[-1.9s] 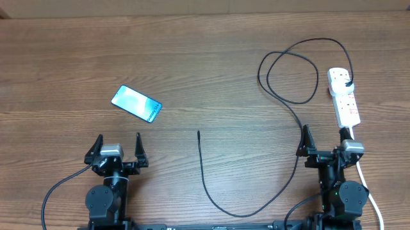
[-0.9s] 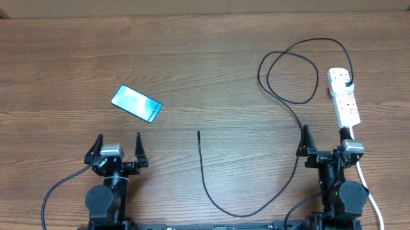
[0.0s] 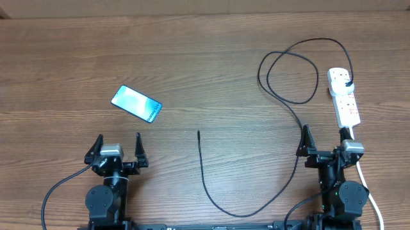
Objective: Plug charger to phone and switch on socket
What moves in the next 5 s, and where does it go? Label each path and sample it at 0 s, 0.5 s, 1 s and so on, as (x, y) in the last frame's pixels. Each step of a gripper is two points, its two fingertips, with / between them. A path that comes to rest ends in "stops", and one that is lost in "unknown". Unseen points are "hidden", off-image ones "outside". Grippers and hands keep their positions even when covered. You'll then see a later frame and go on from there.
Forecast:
robot's left gripper: (103, 136)/(138, 134) (103, 136)/(138, 134) (103, 136)/(138, 134) (103, 136)/(138, 134) (103, 136)/(137, 134) (102, 136)/(137, 134) (98, 135)/(134, 132) (92, 127)/(129, 122) (89, 109)/(124, 98) (109, 117)/(138, 105) (93, 105)/(119, 81)

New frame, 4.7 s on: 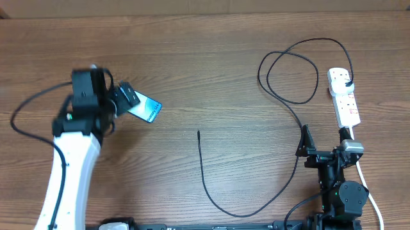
robot's left gripper: (101, 111)/(130, 94) (95, 99)/(120, 74) (104, 109)/(123, 82) (116, 102)/(136, 79) (126, 106)/(143, 84) (137, 113)/(151, 93) (137, 112)/(152, 92) (138, 111)/(152, 91) (138, 111)/(152, 91) (137, 111)/(152, 91) (134, 109)/(150, 88)

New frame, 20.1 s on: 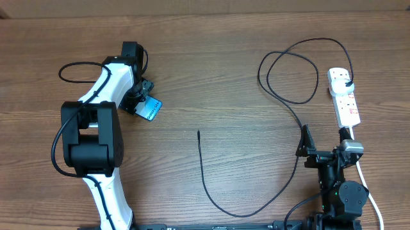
blue-screen smartphone: (137, 102) (137, 102) (137, 102) (140, 100) (149, 88) (158, 75) (204, 73) (220, 77) stops
robot's left gripper: (131, 111)/(143, 95) (131, 111)/(143, 95) (131, 111)/(143, 95) (132, 111)/(144, 96) (133, 105)/(145, 89) (155, 81)/(167, 63) (204, 79)/(215, 59) (217, 84)/(225, 61) stops

